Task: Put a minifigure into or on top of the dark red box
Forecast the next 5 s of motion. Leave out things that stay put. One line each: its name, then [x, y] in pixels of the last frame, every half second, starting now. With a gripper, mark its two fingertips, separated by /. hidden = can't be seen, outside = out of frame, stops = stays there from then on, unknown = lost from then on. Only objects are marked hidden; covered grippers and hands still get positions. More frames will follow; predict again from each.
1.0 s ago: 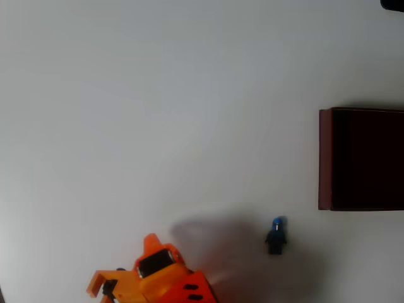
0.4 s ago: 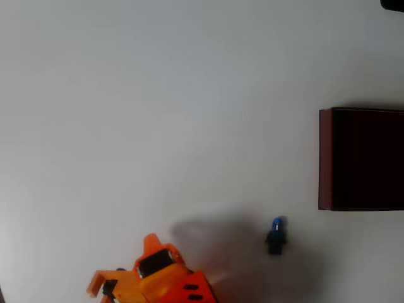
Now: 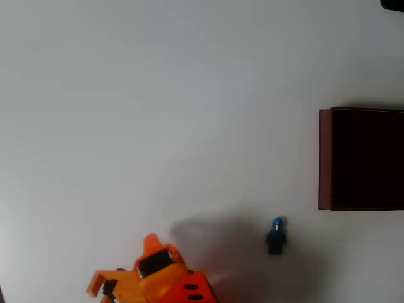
blue and black minifigure: [276, 237] [276, 237] [276, 237] hidden hidden hidden hidden hidden hidden [271, 245] hidden
gripper: [155, 240]/[155, 240] [161, 228]/[164, 221] [231, 225]/[257, 219] [261, 228]/[288, 231] [263, 240]/[288, 246] [266, 244]/[290, 248] [263, 250]/[287, 254] [259, 251]/[282, 254] [261, 249]/[278, 251] [263, 248]/[271, 249] [302, 226]/[310, 226]

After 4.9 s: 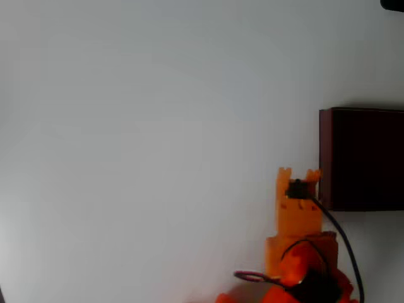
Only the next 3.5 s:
gripper: [288, 236]/[295, 237] [352, 188]/[359, 187] [350, 179]/[366, 176] [239, 216]/[243, 212] [165, 234]/[165, 234] [135, 245]/[135, 245] [128, 252]/[128, 252] [129, 252]/[129, 252]

